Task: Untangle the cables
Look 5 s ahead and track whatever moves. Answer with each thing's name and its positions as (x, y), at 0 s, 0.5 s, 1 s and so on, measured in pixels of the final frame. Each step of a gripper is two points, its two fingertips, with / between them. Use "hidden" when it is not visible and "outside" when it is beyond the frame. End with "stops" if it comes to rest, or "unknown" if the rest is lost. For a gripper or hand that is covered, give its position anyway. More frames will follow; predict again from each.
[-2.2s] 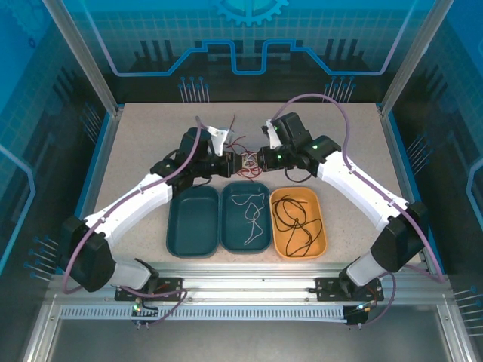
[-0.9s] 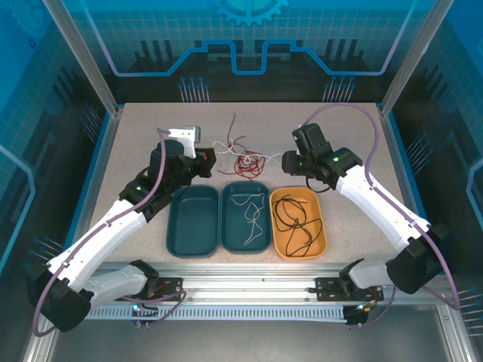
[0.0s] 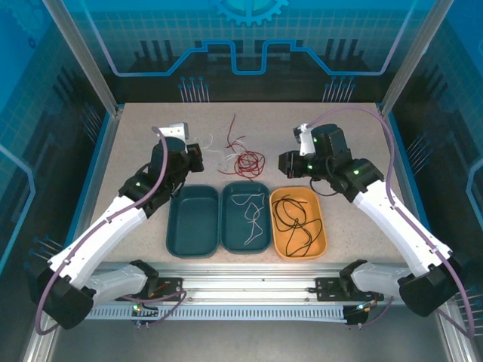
white cable: (219, 152) (224, 161) (240, 187) (243, 201) (243, 213) (244, 226) stops
robot's left gripper: (195, 146)/(195, 146) (207, 145)/(207, 145) (231, 167)/(231, 167) (236, 187)/(236, 187) (236, 199)/(237, 199) (234, 207)/(243, 206) (215, 188)/(242, 187) (172, 189)/(198, 179) (170, 192)/(195, 180) stops
robot's right gripper: (279, 161)/(282, 161) (275, 165)/(286, 163) (281, 161)/(309, 159) (288, 158)/(317, 159) (286, 159)/(315, 161) (285, 160)/(314, 161) (272, 163)/(297, 162) (239, 151)/(251, 149) (229, 160)/(239, 159) (227, 160)/(237, 160) (226, 156)/(234, 156)

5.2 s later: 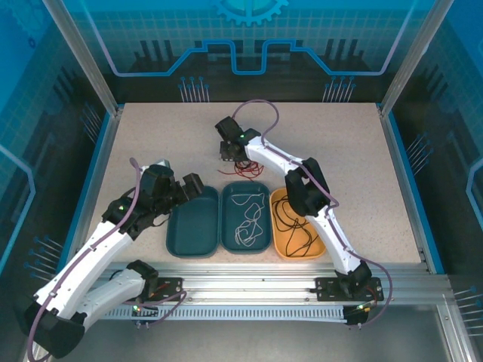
white cable: hidden hidden hidden hidden hidden (239, 134) (244, 149) (249, 164) (249, 183) (242, 200) (244, 210)
robot's right gripper: (228, 155)/(234, 155) (228, 154)/(239, 155) (232, 155)/(235, 155) (234, 156)/(235, 156) (233, 142)/(233, 142) (235, 126)/(236, 126) (246, 101)/(246, 101) (252, 118)/(252, 118) (248, 166)/(248, 166) (237, 177)/(238, 177) (237, 200)/(239, 200)

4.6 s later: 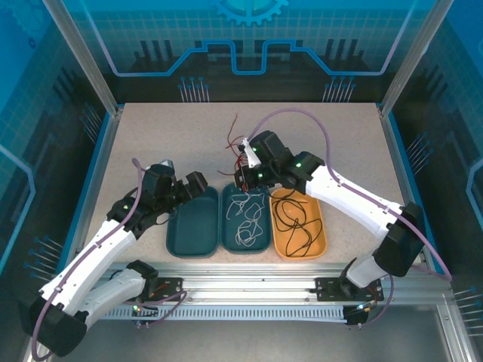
white cable: (241, 203) (244, 212) stops
red cable: (240, 146) (240, 146) (240, 146) (240, 146) (240, 146) (240, 146) (241, 140) (244, 130) (242, 123) (226, 131) (205, 165)
robot's left gripper: (179, 194)/(202, 181) (180, 195)/(202, 182) (180, 195)/(203, 182) (180, 195)/(203, 182) (180, 195)/(203, 182) (180, 195)/(203, 182) (180, 195)/(203, 182) (182, 193)/(204, 181) (182, 192)/(204, 180) (161, 191)/(185, 177) (129, 188)/(155, 172)
robot's right gripper: (237, 181)/(237, 181) (238, 203)/(243, 202) (239, 190)/(251, 187) (261, 155)/(272, 155) (251, 156)/(266, 158) (253, 156)/(256, 157) (254, 139)/(255, 139) (253, 113)/(254, 112) (255, 101)/(255, 101) (239, 111)/(240, 111) (212, 149)/(213, 149)

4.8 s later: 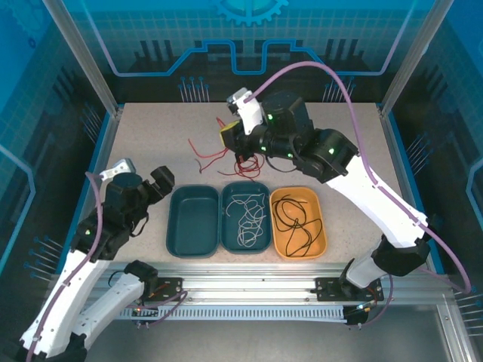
red cable: (211, 151) (196, 186) (194, 204) (193, 219) (192, 224) (194, 226) (196, 224) (197, 221) stops
robot's left gripper: (140, 187)/(165, 172) (123, 188)/(150, 172) (120, 192)/(148, 175) (126, 189)/(154, 173) (127, 189)/(155, 174) (129, 190)/(156, 174) (131, 191)/(158, 175) (134, 189)/(160, 173) (155, 174)/(183, 162) (201, 151)/(224, 139) (237, 151)/(255, 139)
robot's right gripper: (222, 133)/(222, 133) (203, 170)/(203, 169) (197, 191)/(197, 190) (196, 207)/(197, 207) (194, 209)/(194, 208) (199, 215)/(200, 215) (195, 215)/(203, 209) (195, 201)/(206, 193) (221, 181)/(246, 168) (256, 171)/(284, 165) (266, 166)/(295, 163)

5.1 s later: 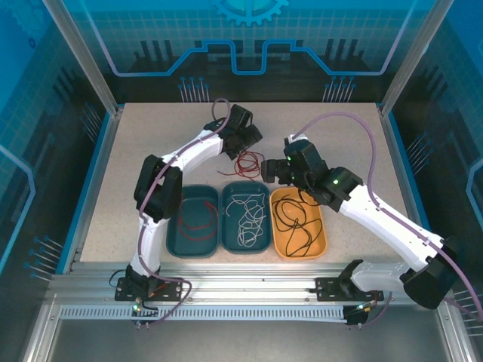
red cable: (244, 158) (244, 158) (243, 156) (248, 140) (253, 125) (253, 114) (250, 104) (228, 125) (201, 153) (193, 205) (193, 217)
red cable: (251, 164) (251, 164) (249, 162) (254, 159) (259, 157) (260, 162) (260, 170) stops
robot's left gripper: (238, 151)/(255, 139) (239, 151)/(249, 143) (241, 145)/(241, 145) (251, 119)/(251, 119) (252, 104)/(253, 104) (255, 100)/(256, 100) (252, 84)/(253, 84) (221, 82)/(221, 82) (200, 143)/(200, 143) (193, 192)/(193, 192) (194, 200)/(194, 200)
robot's right gripper: (268, 166)/(297, 164) (274, 166)/(303, 167) (275, 167)/(303, 168) (270, 169)/(299, 170) (267, 171)/(294, 172) (257, 166)/(276, 166) (255, 164)/(263, 165) (261, 162)/(270, 162) (257, 149)/(278, 149) (260, 151)/(286, 149) (265, 155)/(292, 154)

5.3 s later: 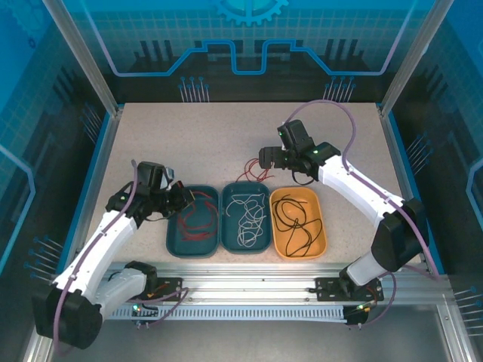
red cable: (253, 170) (253, 170) (253, 170) (253, 170) (253, 170) (252, 170) (252, 160) (254, 142) (255, 127) (249, 123) (223, 152)
robot's left gripper: (193, 200)/(193, 199) (192, 203)/(194, 201) (185, 209)/(195, 202) (174, 200)/(194, 185) (168, 194)/(187, 179) (159, 192)/(179, 177) (158, 192)/(178, 177) (167, 186)/(186, 171) (192, 174)/(210, 163) (201, 165)/(221, 154) (154, 164)/(174, 148)
robot's right gripper: (266, 158)/(293, 157) (266, 159)/(293, 159) (264, 160)/(291, 160) (267, 167)/(293, 165) (264, 168)/(278, 168) (264, 173)/(272, 174) (265, 162)/(266, 162) (263, 136)/(263, 136) (265, 120)/(265, 120) (260, 118)/(261, 118) (229, 151)/(229, 151)

